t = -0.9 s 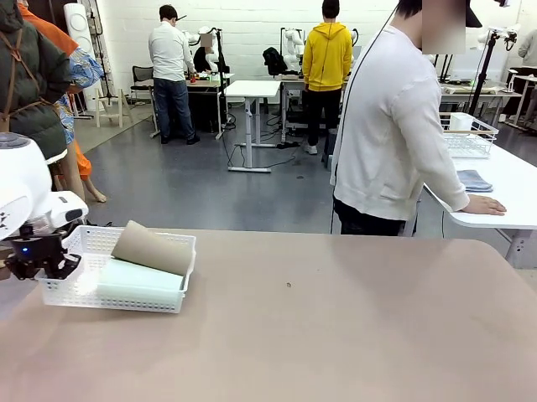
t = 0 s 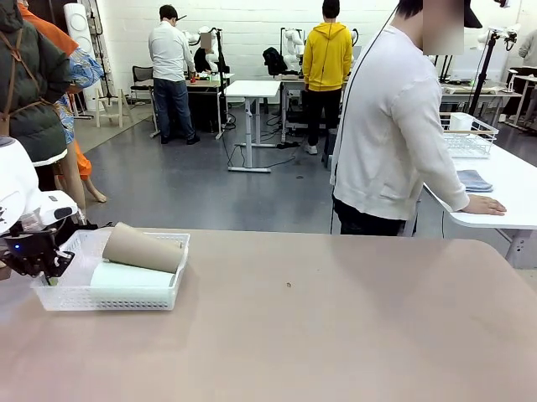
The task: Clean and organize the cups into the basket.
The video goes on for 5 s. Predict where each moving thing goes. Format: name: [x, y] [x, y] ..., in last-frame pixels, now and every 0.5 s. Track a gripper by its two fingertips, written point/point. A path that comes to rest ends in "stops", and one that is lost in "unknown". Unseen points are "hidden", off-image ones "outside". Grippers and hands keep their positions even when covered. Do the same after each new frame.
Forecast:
robot's left gripper: [65, 283]/[29, 281] [70, 282]/[28, 279] [70, 278]/[28, 275] [62, 268]/[15, 266] [50, 236]/outside [51, 236]/outside [52, 234]/outside outside outside outside outside

